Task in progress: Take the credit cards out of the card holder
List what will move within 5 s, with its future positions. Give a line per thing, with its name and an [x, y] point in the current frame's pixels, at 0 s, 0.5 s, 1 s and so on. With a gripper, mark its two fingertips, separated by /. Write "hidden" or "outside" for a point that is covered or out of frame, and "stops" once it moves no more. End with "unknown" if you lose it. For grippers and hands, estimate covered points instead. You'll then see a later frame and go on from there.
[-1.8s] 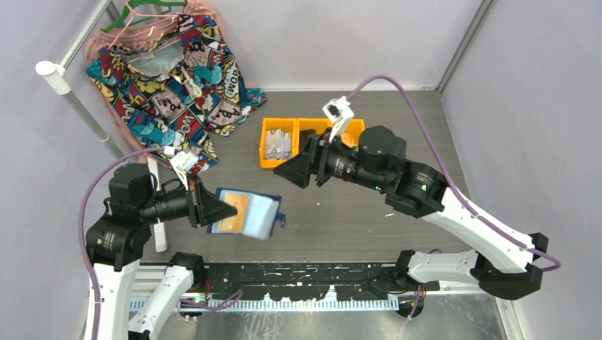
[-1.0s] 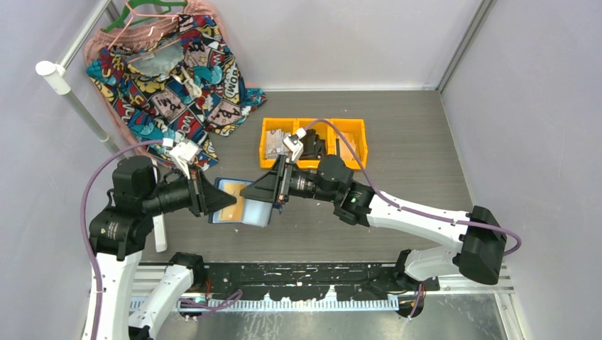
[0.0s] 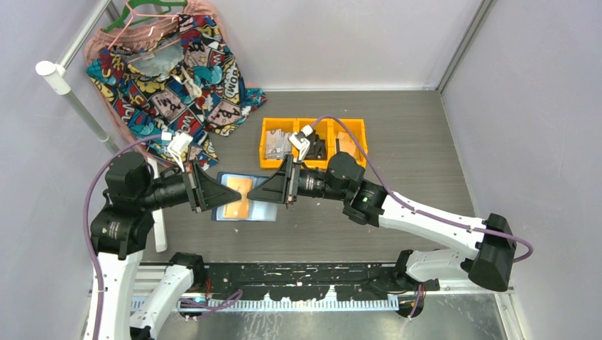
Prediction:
blue card holder: [245, 197] [245, 196] [243, 202] [246, 204] [248, 205] [249, 207] [253, 210] [254, 208] [254, 210] [254, 213] [252, 218]
orange credit card: [237, 197] [237, 196] [234, 201] [240, 203] [244, 204] [246, 206] [251, 209] [253, 207] [252, 209] [253, 214] [250, 219]
robot's left gripper: [241, 193]/[242, 194] [241, 192]/[241, 193] [244, 199]/[245, 200] [245, 206]/[245, 206] [245, 206]/[245, 206] [245, 203]/[245, 204] [244, 205]/[244, 205] [243, 200]/[243, 201] [243, 205]/[242, 206] [240, 212]/[240, 213] [238, 218]/[238, 219]
robot's right gripper: [248, 194]/[251, 195] [247, 194]/[247, 195] [245, 197]/[245, 197] [254, 198]/[254, 198] [252, 198]/[253, 198] [254, 199]/[254, 199] [258, 203]/[258, 203] [259, 198]/[259, 198] [261, 201]/[261, 201] [264, 206]/[264, 206] [257, 213]/[257, 213]

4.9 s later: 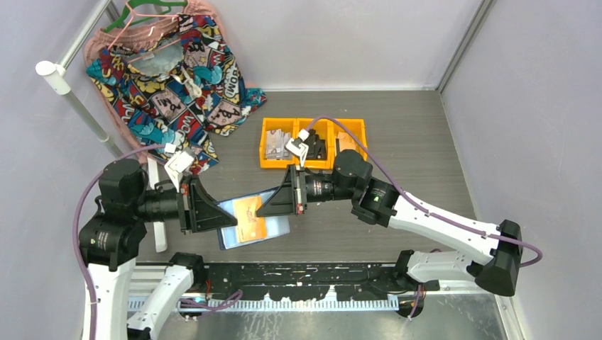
blue card holder: [252, 218] [254, 217] [251, 217] [242, 210] [244, 209] [255, 210] [267, 211] stops
orange credit card: [250, 219] [252, 217] [266, 217] [305, 173] [327, 154] [336, 151] [346, 148] stops
robot's left gripper: [238, 218]/[238, 219] [237, 214]/[237, 215] [236, 218]/[236, 219] [230, 208]/[230, 209] [227, 204]/[228, 205] [246, 210]/[246, 211] [263, 202]/[264, 203] [267, 187]/[270, 197] [211, 161]/[232, 180] [192, 190]/[218, 195] [195, 187]/[220, 190]
robot's right gripper: [257, 213]/[257, 213] [260, 211]/[260, 211] [273, 210]/[273, 210] [305, 177]/[305, 177] [360, 137]/[360, 138] [354, 136]/[354, 136] [343, 137]/[353, 141] [330, 138]/[352, 146] [342, 157]/[367, 164] [395, 173]/[420, 187] [414, 177]/[437, 195]

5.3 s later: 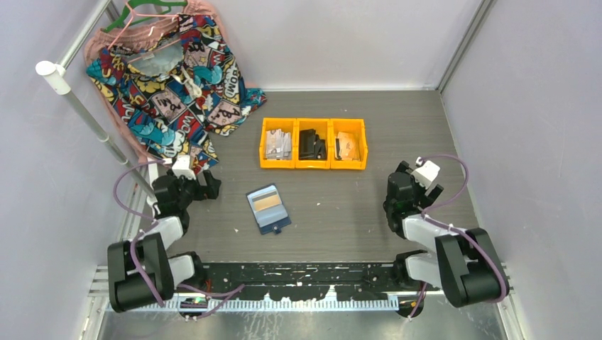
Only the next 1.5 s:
robot's left gripper: [194, 179]/[219, 180] [202, 168]/[226, 169] [202, 163]/[227, 164] unknown
robot's right gripper: [411, 175]/[433, 191] [405, 163]/[428, 177] [394, 159]/[418, 169] unknown

